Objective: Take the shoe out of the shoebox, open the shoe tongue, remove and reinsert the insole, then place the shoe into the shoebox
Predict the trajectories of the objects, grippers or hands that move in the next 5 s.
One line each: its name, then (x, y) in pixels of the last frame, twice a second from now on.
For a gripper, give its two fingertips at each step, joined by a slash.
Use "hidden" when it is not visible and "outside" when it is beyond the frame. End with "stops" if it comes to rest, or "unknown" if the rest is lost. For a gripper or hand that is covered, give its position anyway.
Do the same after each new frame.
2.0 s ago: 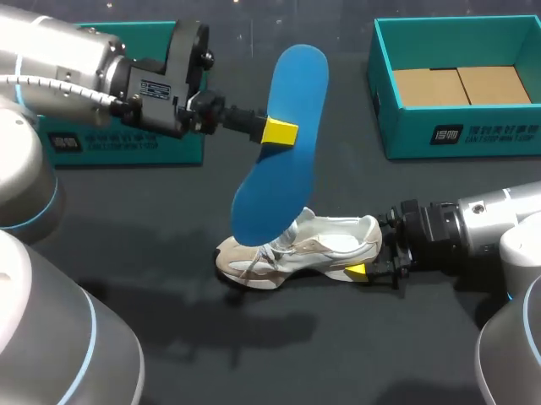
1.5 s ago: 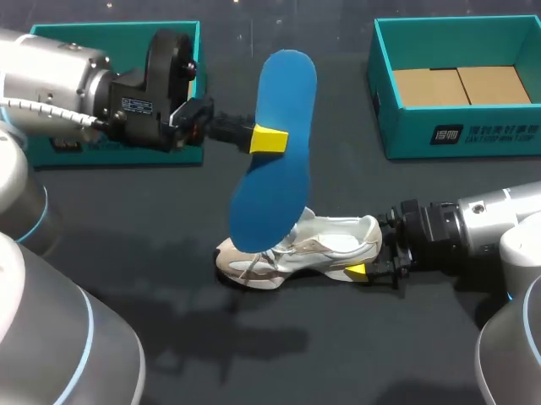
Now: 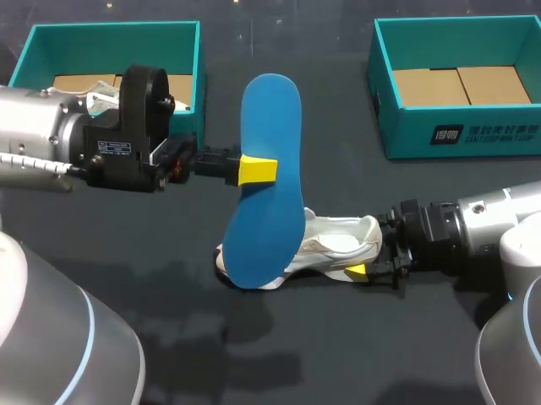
robot's right gripper: (346, 271)/(343, 237) (353, 274)/(349, 236) (369, 272)/(365, 236) (375, 261)/(373, 224) (377, 255)/(375, 217) (375, 252)/(374, 213) (368, 249)/(370, 209) (355, 241)/(356, 200) (338, 228)/(337, 191) (327, 233)/(325, 197) (323, 235)/(322, 212)

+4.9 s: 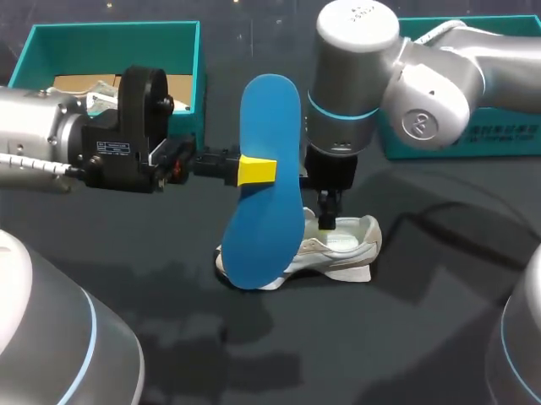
white and beige sneaker: (299, 251) (299, 251) (299, 252) (298, 252) (296, 250) (296, 248) (297, 246) (299, 251) (309, 246) (304, 243) (302, 245)
robot's right gripper: (323, 234)/(322, 209) (322, 244)/(321, 219) (321, 244)/(319, 227) (319, 238)/(319, 237) (321, 233)/(321, 231) (321, 241)/(322, 239) (323, 239)/(324, 238) (319, 253)/(321, 253) (327, 254)/(329, 253) (322, 246)/(324, 246) (321, 253)/(323, 253)

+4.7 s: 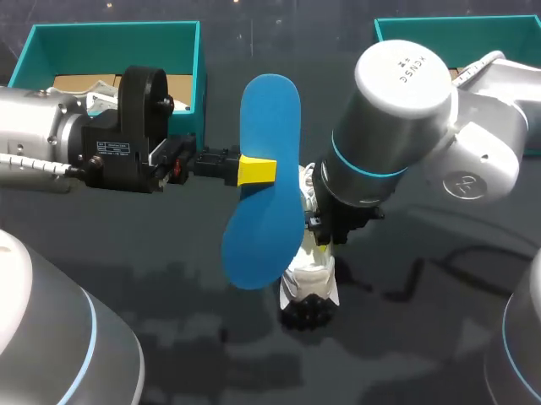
blue and black insole: (265, 186) (265, 186) (265, 186) (265, 186) (265, 186) (265, 186) (265, 186) (265, 186) (265, 186) (269, 167) (273, 144)
white and beige sneaker: (302, 241) (303, 247) (306, 249) stops
robot's left gripper: (275, 169)/(275, 170) (275, 169)/(275, 170) (275, 169)/(275, 170) (275, 169)/(275, 170) (275, 169)/(275, 170) (275, 169)/(275, 170) (275, 169)/(275, 170) (275, 169)/(275, 170) (275, 169)/(275, 170) (274, 160)/(274, 161) (277, 143)/(277, 145)
robot's right gripper: (321, 247)/(323, 247) (322, 256)/(324, 256) (325, 256)/(327, 256) (327, 258)/(329, 258) (325, 259)/(327, 259) (312, 256)/(336, 254) (308, 237)/(349, 235) (322, 227)/(358, 228) (337, 206)/(365, 212) (344, 186)/(363, 197) (359, 180)/(371, 194)

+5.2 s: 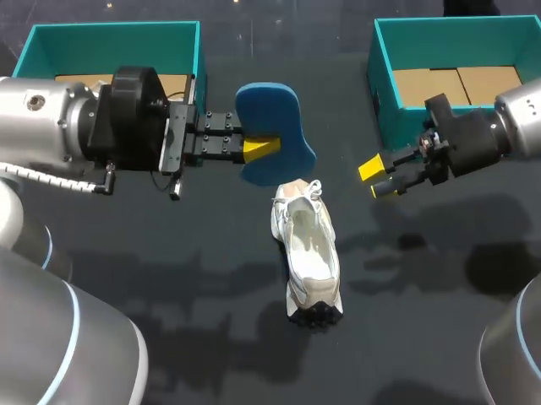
blue and black insole: (275, 135) (277, 139) (282, 147) (287, 143) (295, 145) (303, 146) (315, 143) (323, 143) stops
robot's left gripper: (280, 139)/(279, 142) (280, 144)/(280, 147) (284, 157)/(284, 160) (289, 157)/(289, 160) (301, 169)/(301, 171) (309, 164)/(309, 166) (323, 159)/(323, 161) (332, 159)/(331, 161) stops
robot's right gripper: (359, 178)/(371, 193) (369, 154)/(374, 174) (370, 137)/(373, 161) (371, 131)/(369, 156) (360, 114)/(356, 142) (352, 121)/(347, 149) (332, 120)/(329, 151) (325, 130)/(324, 150) (323, 132)/(323, 146) (323, 137)/(322, 144) (321, 139)/(321, 140)

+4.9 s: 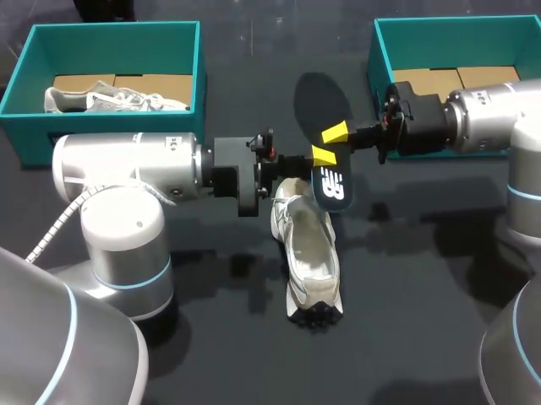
blue and black insole: (325, 140) (329, 147) (329, 153) (322, 159) (308, 169) stops
robot's left gripper: (335, 162)/(334, 164) (310, 131)/(307, 157) (269, 110)/(255, 150) (265, 94)/(243, 133) (273, 82)/(237, 115) (292, 60)/(249, 92) (324, 54)/(271, 74) (339, 63)/(283, 72) (346, 66)/(290, 72) (323, 63)/(267, 78) (292, 67)/(242, 93)
robot's right gripper: (322, 139)/(322, 141) (325, 143)/(325, 144) (326, 151)/(326, 153) (318, 157)/(318, 159) (302, 165)/(302, 167) stops

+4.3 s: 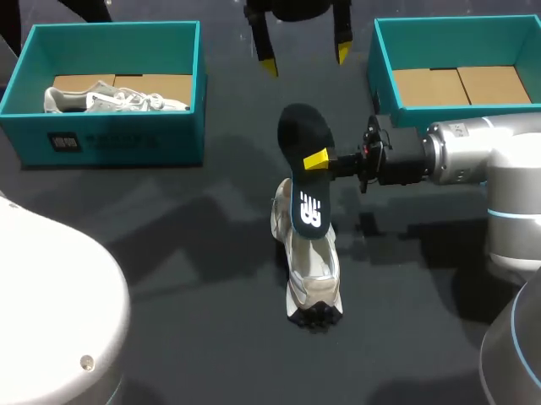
blue and black insole: (308, 169) (308, 169) (308, 169) (308, 169) (308, 169) (307, 169) (302, 170) (295, 173) stops
robot's left gripper: (336, 62)/(280, 74) (303, 73)/(250, 94) (289, 66)/(243, 97) (264, 94)/(227, 125) (253, 103)/(226, 140) (253, 119)/(236, 158) (264, 129)/(253, 167) (280, 141)/(273, 170) (291, 147)/(287, 164) (298, 149)/(295, 161) (301, 153)/(299, 160)
robot's right gripper: (303, 166)/(303, 167) (303, 166)/(303, 167) (303, 165)/(303, 167) (303, 165)/(303, 167) (303, 165)/(303, 167) (303, 165)/(303, 167) (297, 166)/(297, 168) (289, 169)/(289, 171) stops

